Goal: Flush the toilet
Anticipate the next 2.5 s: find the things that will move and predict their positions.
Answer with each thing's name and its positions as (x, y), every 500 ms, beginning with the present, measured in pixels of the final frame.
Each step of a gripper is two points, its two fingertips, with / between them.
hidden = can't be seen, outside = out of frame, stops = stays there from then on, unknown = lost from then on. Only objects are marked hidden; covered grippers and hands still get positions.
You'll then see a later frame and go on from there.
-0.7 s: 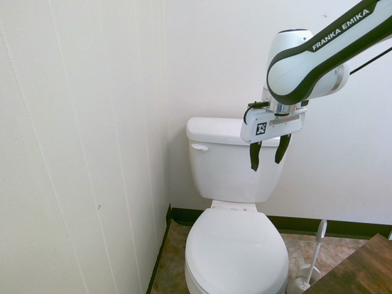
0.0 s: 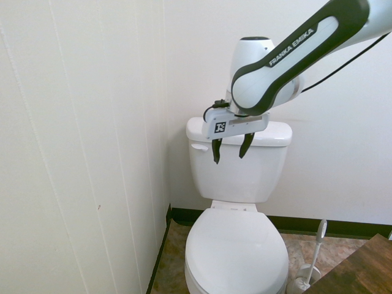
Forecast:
robot gripper: (217, 164)/(241, 158) (196, 159)/(218, 154) (193, 148)/(204, 147) (197, 146)/(201, 146) (197, 146)/(198, 146) (197, 148)/(198, 148)

